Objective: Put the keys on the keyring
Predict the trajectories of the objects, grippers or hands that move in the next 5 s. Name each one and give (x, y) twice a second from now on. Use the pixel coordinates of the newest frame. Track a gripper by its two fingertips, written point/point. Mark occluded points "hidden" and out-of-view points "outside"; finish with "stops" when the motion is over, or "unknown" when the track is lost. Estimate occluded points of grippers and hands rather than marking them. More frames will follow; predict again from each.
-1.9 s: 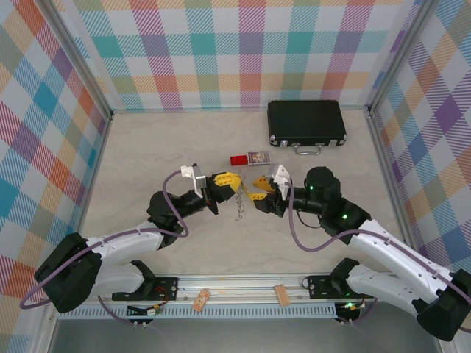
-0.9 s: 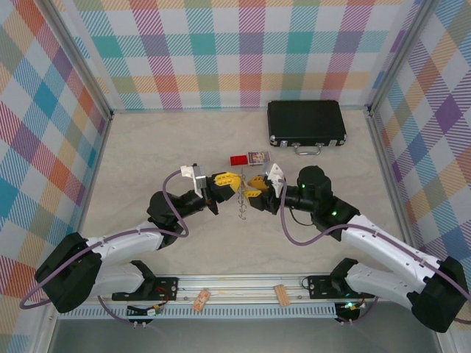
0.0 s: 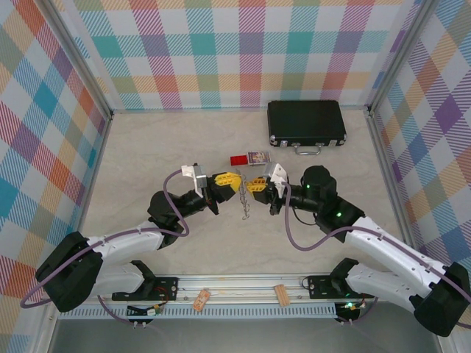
metal key holder plate with rings: (242, 192) (243, 193) (244, 193) (246, 192) (248, 191) (244, 188) (230, 184) (215, 180) (212, 183) (217, 188) (224, 190)
key with yellow tag: (249, 187) (250, 185) (254, 183) (254, 180) (255, 177) (255, 176) hidden hidden hidden hidden hidden
robot's left gripper: (239, 177)/(239, 177) (241, 179)/(241, 179) (241, 179)/(241, 179) (241, 181)/(241, 181) (239, 178)/(243, 187) (223, 167)/(238, 188) (191, 168)/(211, 184) (182, 170)/(204, 185) stops
robot's right gripper: (248, 187)/(248, 187) (248, 185)/(248, 185) (253, 182)/(253, 182) (254, 179)/(254, 179) (255, 174)/(255, 174) (252, 173)/(252, 173) (233, 171)/(233, 171) (212, 161)/(212, 161) (220, 176)/(220, 176) (230, 181)/(230, 181) (242, 190)/(242, 190)

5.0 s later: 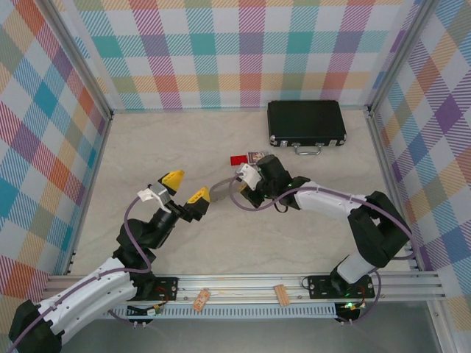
metal key holder plate with rings: (224, 190) (232, 195) (239, 196) (246, 197) stops
robot's left gripper: (183, 172)/(205, 186) (185, 174)/(206, 188) (184, 174)/(206, 188) (184, 174)/(206, 188) (184, 174)/(205, 188) (183, 174)/(205, 188) (184, 174)/(206, 187) (177, 170)/(204, 171) (146, 167)/(174, 162) (144, 179)/(170, 175) (145, 175)/(170, 172)
robot's right gripper: (242, 190)/(242, 190) (254, 196)/(254, 196) (263, 199)/(263, 199) (273, 206)/(274, 206) (277, 211)/(279, 209) (282, 213)/(285, 210) (283, 204)/(298, 197) (303, 183)/(330, 181) (316, 175)/(343, 176) (318, 167)/(344, 170) (314, 168)/(339, 170)

